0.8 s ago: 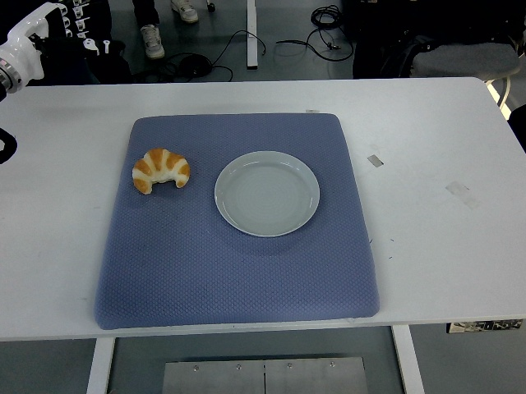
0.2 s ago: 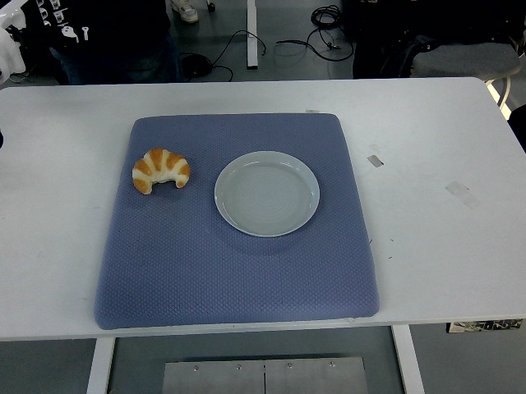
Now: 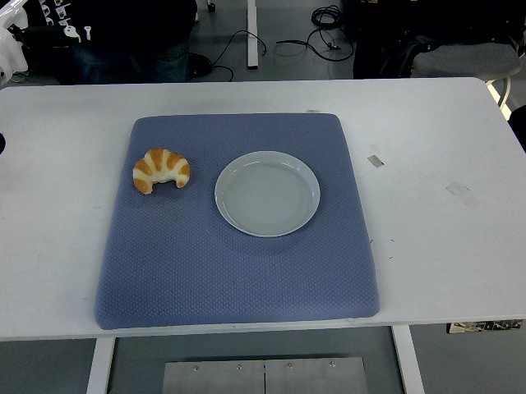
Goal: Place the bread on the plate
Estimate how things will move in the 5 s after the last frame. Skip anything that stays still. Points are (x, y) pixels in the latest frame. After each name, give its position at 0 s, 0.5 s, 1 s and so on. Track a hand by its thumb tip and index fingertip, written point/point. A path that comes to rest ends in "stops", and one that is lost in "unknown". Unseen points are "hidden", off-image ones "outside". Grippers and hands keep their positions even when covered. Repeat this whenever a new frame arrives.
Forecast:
five-fingered robot hand: (103, 33)/(79, 0) (129, 71)/(117, 6) (140, 106)/(135, 41) (143, 135)/(149, 80) (142, 160)/(155, 112) (136, 169)/(154, 129) (148, 172)/(165, 132) (154, 174)/(171, 135) (158, 178)/(176, 139) (159, 181)/(178, 142) (158, 183)/(176, 151)

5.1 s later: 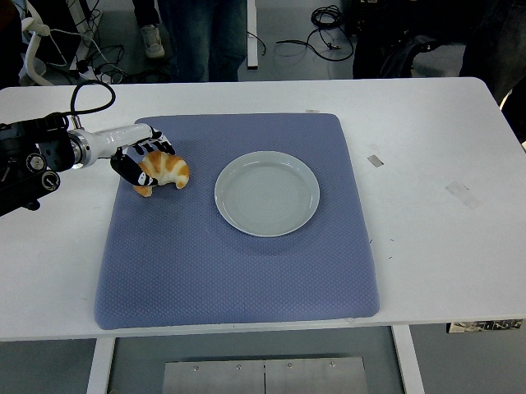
croissant bread: (161, 172) (159, 176) (157, 171) (171, 143) (223, 145) (254, 160) (258, 176) (258, 178) stops
five-fingered robot hand: (158, 183)/(175, 154) (159, 180)/(173, 158) (157, 174)/(171, 153) (171, 146)/(184, 125) (222, 149)/(237, 127) (253, 163)/(269, 143) (257, 179)/(273, 159) (258, 181)/(274, 160) (257, 183)/(277, 148) (217, 130)/(229, 88) (192, 88)/(194, 44)

